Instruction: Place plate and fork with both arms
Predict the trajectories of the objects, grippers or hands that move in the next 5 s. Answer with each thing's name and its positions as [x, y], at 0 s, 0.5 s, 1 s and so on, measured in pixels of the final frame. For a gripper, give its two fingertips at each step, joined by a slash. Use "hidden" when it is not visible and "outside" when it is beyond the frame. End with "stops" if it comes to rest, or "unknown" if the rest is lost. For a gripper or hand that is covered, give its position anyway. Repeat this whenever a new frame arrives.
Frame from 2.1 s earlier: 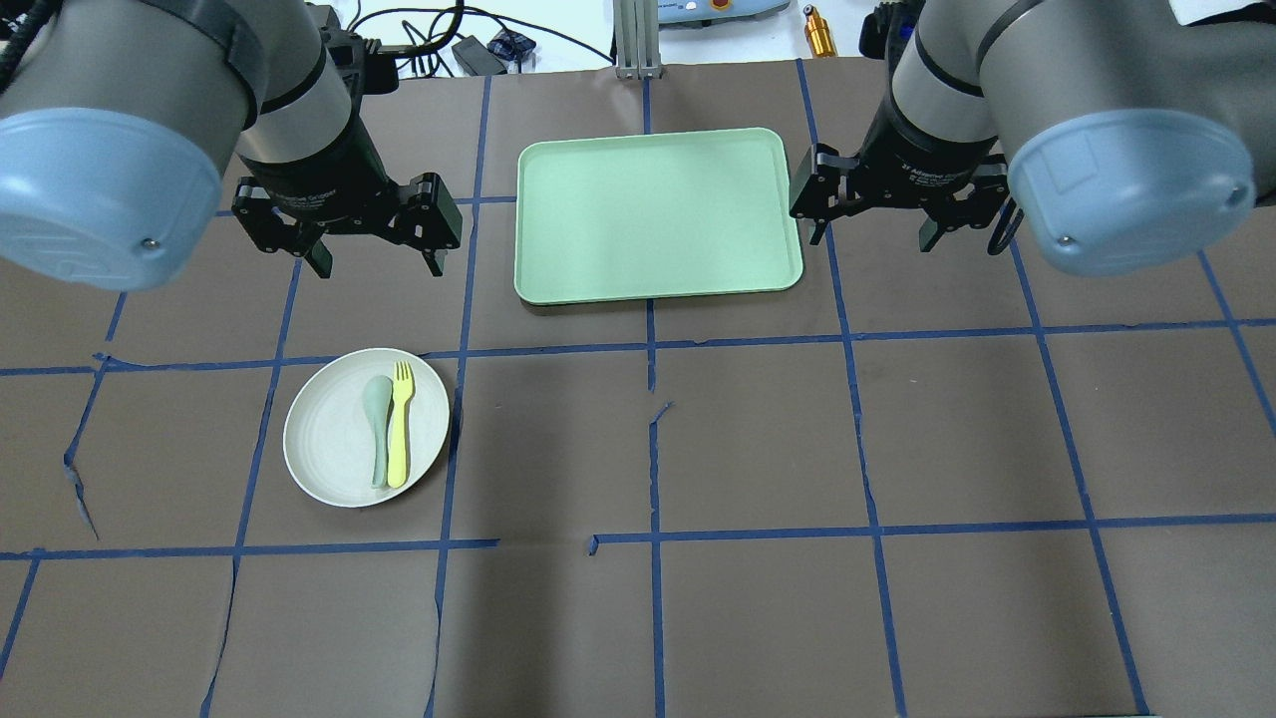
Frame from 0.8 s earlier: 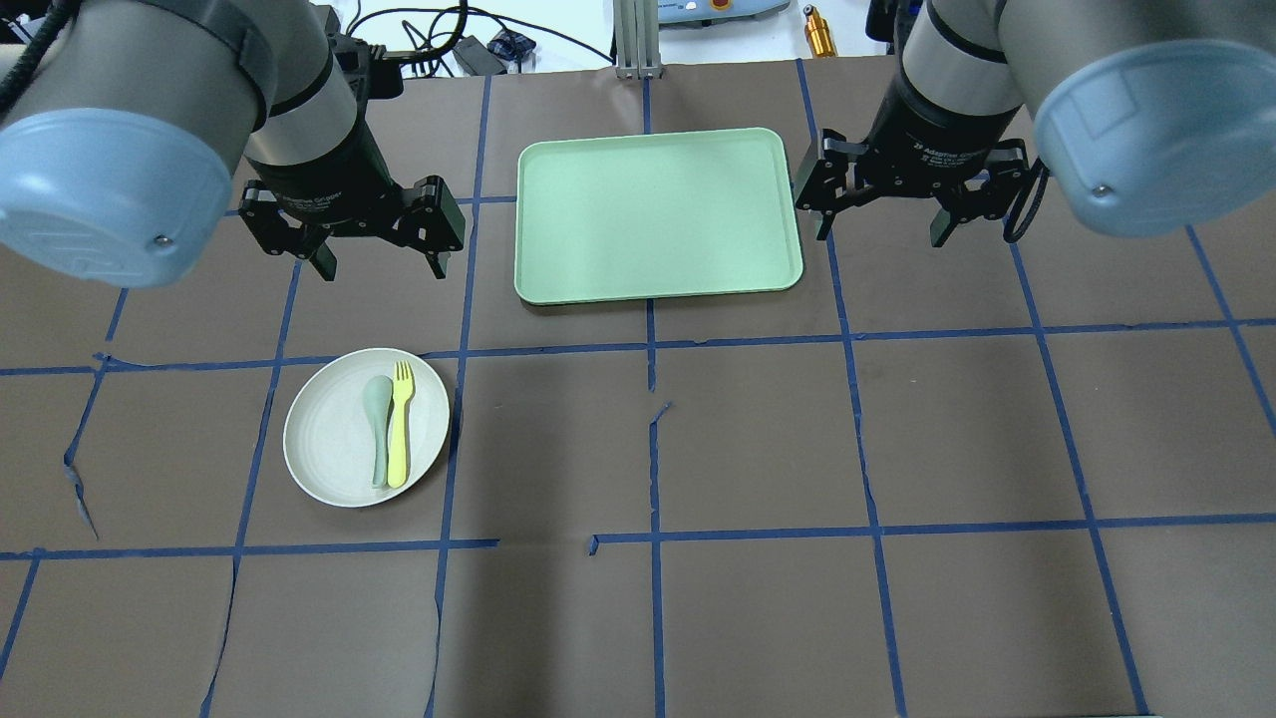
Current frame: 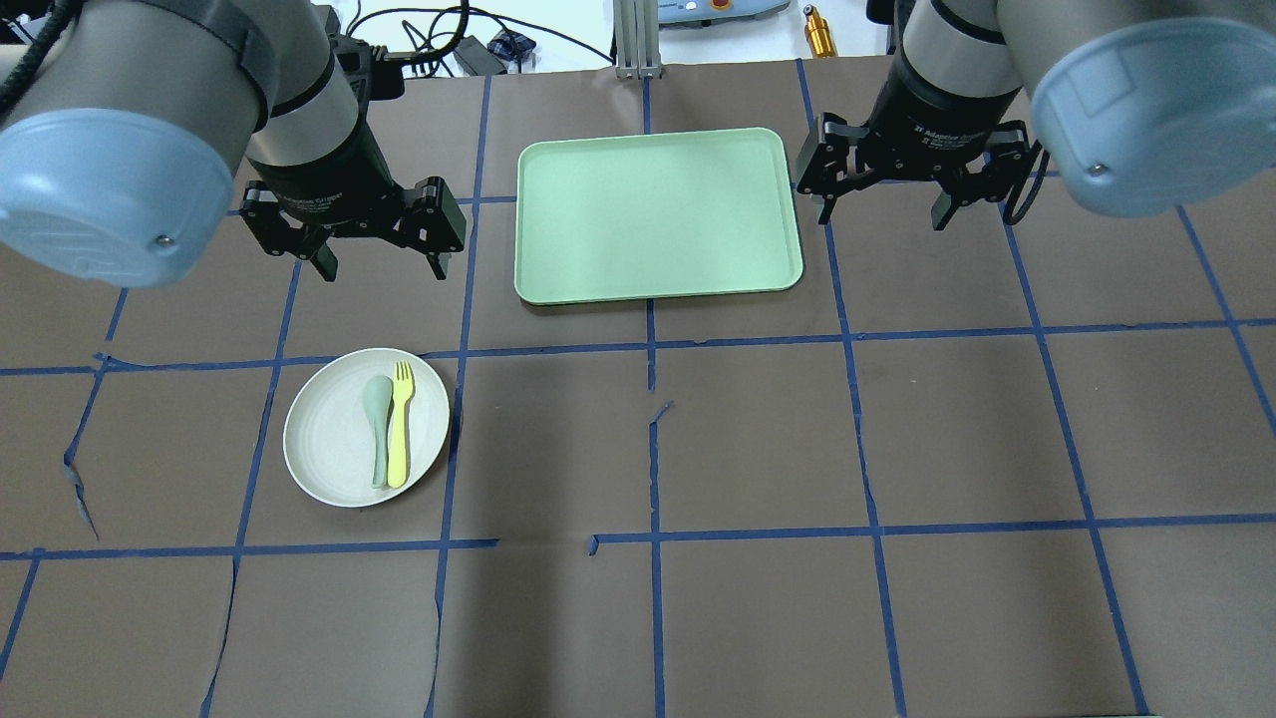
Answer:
white round plate: [367, 427] [367, 427] [367, 427] [367, 427] [367, 427] [379, 411] [419, 362] [539, 249] [642, 214] [657, 224] [658, 225]
yellow plastic fork: [399, 423] [399, 423] [399, 423] [399, 423] [399, 423] [410, 407] [447, 356] [563, 245] [662, 212] [673, 224] [674, 225]
pale green spoon: [379, 427] [379, 427] [379, 427] [379, 427] [379, 427] [390, 413] [427, 371] [545, 259] [644, 224] [653, 234] [654, 235]
robot's left gripper: [338, 272]/[439, 269] [337, 274]/[437, 272] [263, 321]/[354, 322] [265, 380]/[336, 380] [276, 411]/[332, 409] [301, 412]/[312, 411] [345, 365]/[348, 364] [462, 256]/[464, 255] [572, 212]/[575, 211] [587, 219]/[591, 218] [521, 203]/[573, 196]

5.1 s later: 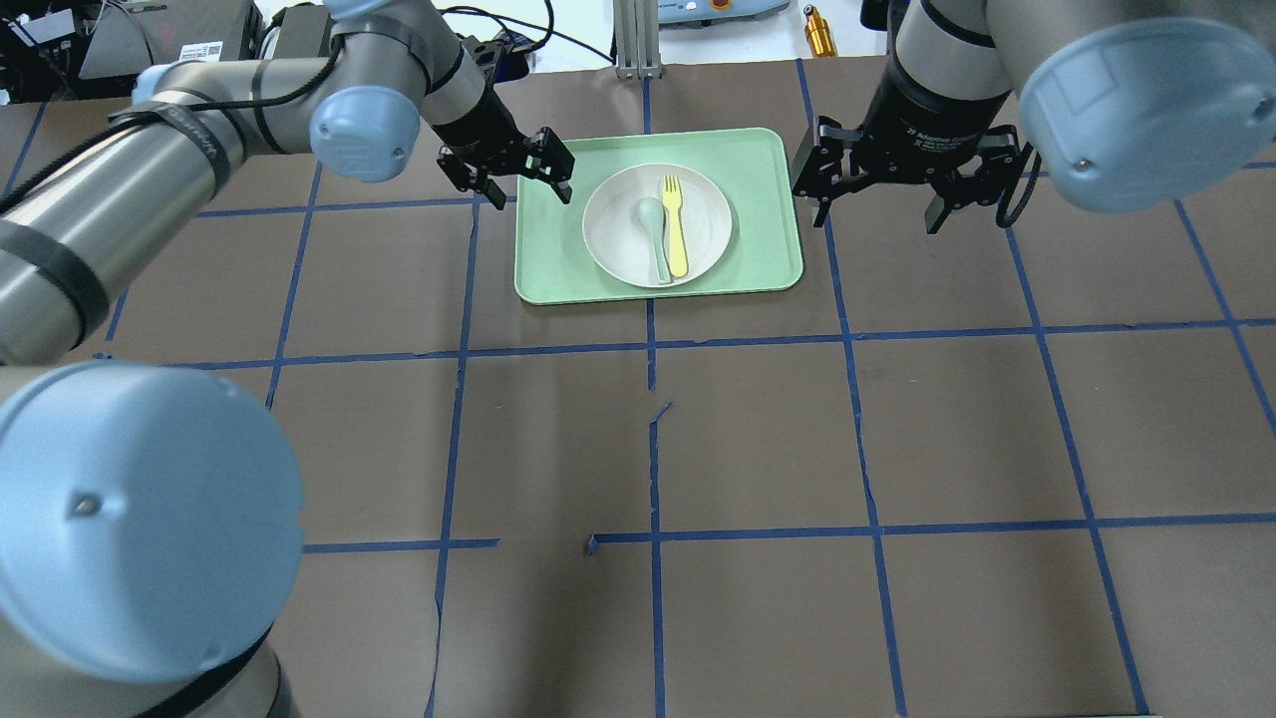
robot's left gripper: [503, 203]/[561, 197] [392, 202]/[476, 197] [353, 222]/[448, 211] [353, 234]/[449, 223] [356, 243]/[451, 232] [358, 254]/[452, 243] stops
robot's right gripper: [823, 218]/[927, 225] [824, 219]/[928, 226] [826, 224]/[930, 229] [786, 198]/[879, 201] [725, 175]/[795, 176] [694, 210]/[733, 211] [679, 224]/[695, 224] [674, 229]/[691, 229] stops

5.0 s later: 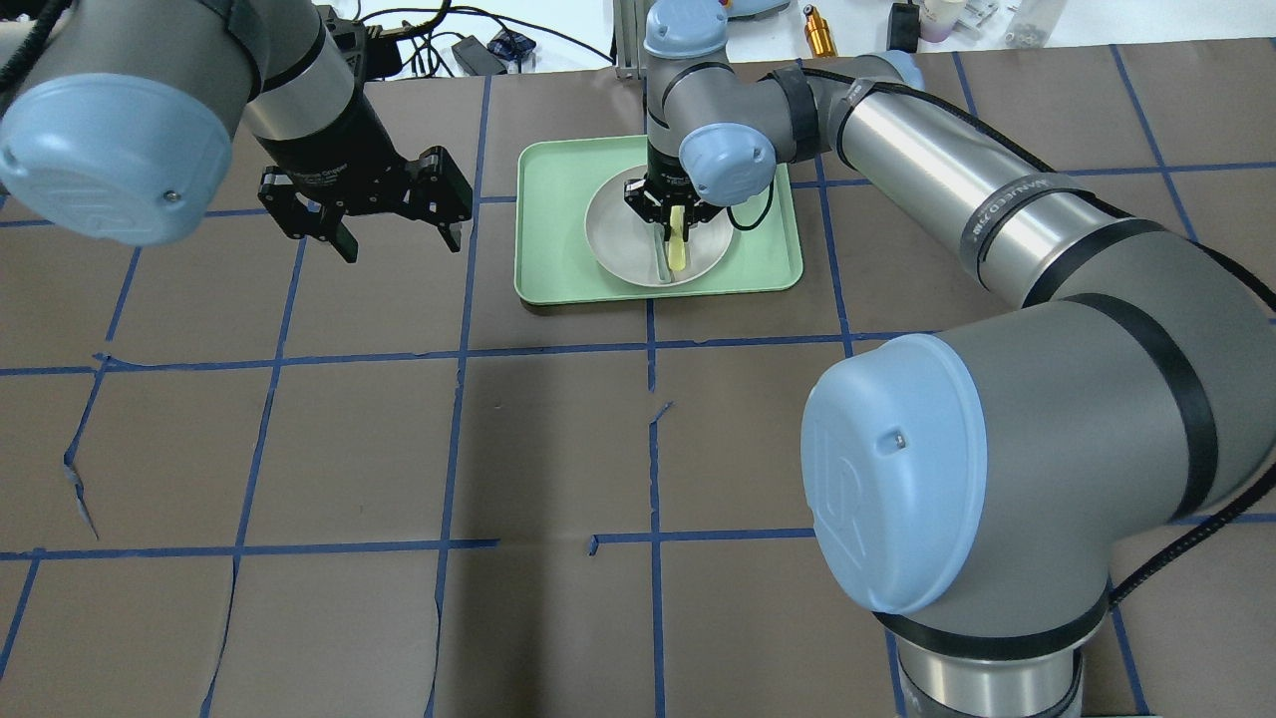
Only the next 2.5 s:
yellow plastic fork: [676, 219] [717, 186] [752, 202] [750, 217] stops
robot's right gripper: [672, 238]/[686, 238] [709, 200]/[723, 199] [751, 219]/[765, 218] [740, 228]/[780, 226] [750, 189]/[827, 182] [808, 153]/[908, 148]

